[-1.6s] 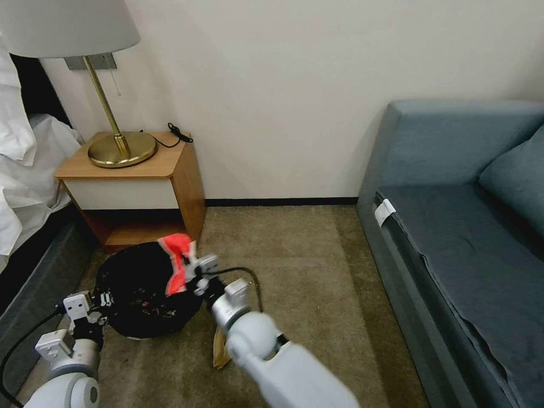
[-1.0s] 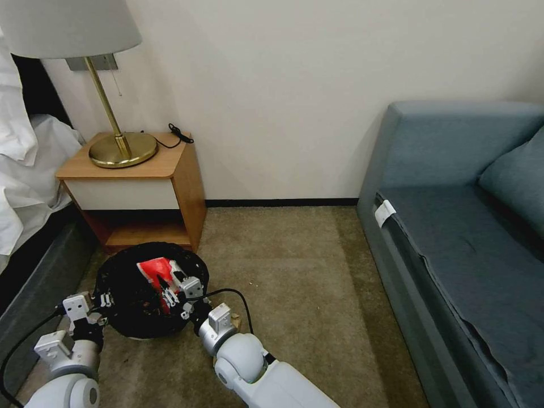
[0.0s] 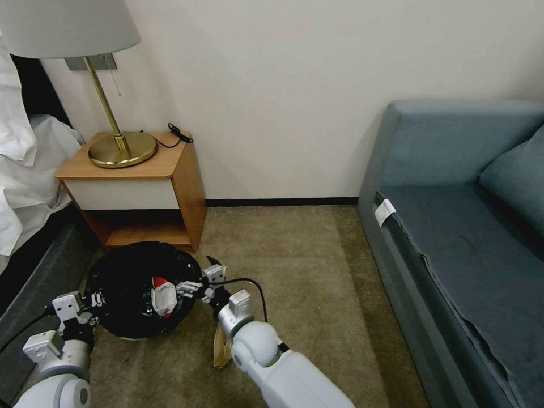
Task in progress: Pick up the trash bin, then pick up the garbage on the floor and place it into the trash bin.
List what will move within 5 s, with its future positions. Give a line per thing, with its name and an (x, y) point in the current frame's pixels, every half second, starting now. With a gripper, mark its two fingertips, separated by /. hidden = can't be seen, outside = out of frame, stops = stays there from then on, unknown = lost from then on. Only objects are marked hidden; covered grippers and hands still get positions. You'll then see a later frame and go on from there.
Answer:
white trash bin with black liner: (144, 291) (143, 291) (142, 289) (141, 285) (140, 284) (141, 283) (144, 281) (148, 280) (152, 279) stops
red and white wrapper: (164, 297) (163, 297) (162, 295) (162, 291) (162, 290) (163, 289) (165, 288) (169, 287) (172, 286) stops
robot's left gripper: (97, 283)/(99, 282) (95, 282)/(97, 282) (94, 283)/(96, 283) (92, 281)/(94, 280) (88, 280)/(90, 279) (90, 278)/(92, 278) (93, 276)/(95, 276) (99, 271)/(101, 270) (103, 272)/(105, 271) stops
robot's right gripper: (208, 259)/(174, 272) (248, 263)/(219, 271) (257, 291)/(230, 302) (249, 313)/(222, 328) (248, 320)/(222, 337) (257, 284)/(231, 299) (241, 306)/(217, 326) (230, 316)/(207, 339) (237, 326)/(216, 349) (236, 335)/(220, 353) (231, 336)/(227, 341)

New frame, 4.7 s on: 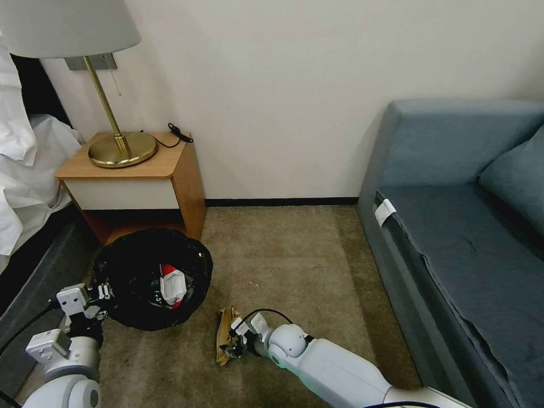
white trash bin with black liner: (152, 280) (153, 281) (150, 283) (155, 280) (160, 278) (164, 277) (163, 278) (161, 276) (163, 273) (160, 281) (155, 300)
red and white wrapper: (173, 286) (173, 287) (171, 290) (175, 287) (180, 284) (184, 282) (184, 283) (183, 281) (190, 276) (189, 281) (181, 300)
crumpled brown paper bag: (227, 336) (227, 331) (241, 303) (212, 272) (183, 241) (166, 270) (169, 294) (170, 291) (175, 287) (175, 294) (167, 311)
robot's left gripper: (103, 273)/(105, 272) (105, 274)/(107, 273) (101, 277)/(103, 276) (108, 274)/(110, 274) (113, 269)/(115, 269) (118, 268)/(120, 267) (118, 270)/(120, 270) (114, 270)/(116, 269) (118, 272)/(120, 271) (117, 285)/(119, 284) (115, 305)/(118, 302)
robot's right gripper: (234, 336)/(222, 349) (232, 334)/(231, 335) (245, 304)/(245, 304) (251, 246)/(251, 246) (201, 235)/(201, 235) (175, 277)/(175, 277) (189, 267)/(175, 276) (227, 230)/(197, 242) (293, 226)/(265, 230) (313, 238)/(285, 240) (307, 244)/(280, 246)

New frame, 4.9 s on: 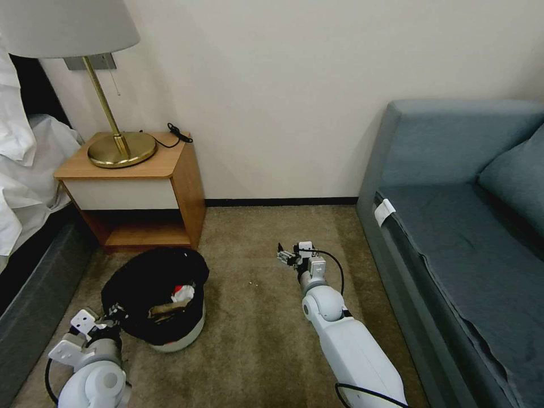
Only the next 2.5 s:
robot's left gripper: (114, 303)/(116, 302) (99, 311)/(115, 295) (57, 309)/(98, 284) (104, 272)/(145, 266) (142, 270)/(180, 268) (143, 270)/(180, 269)

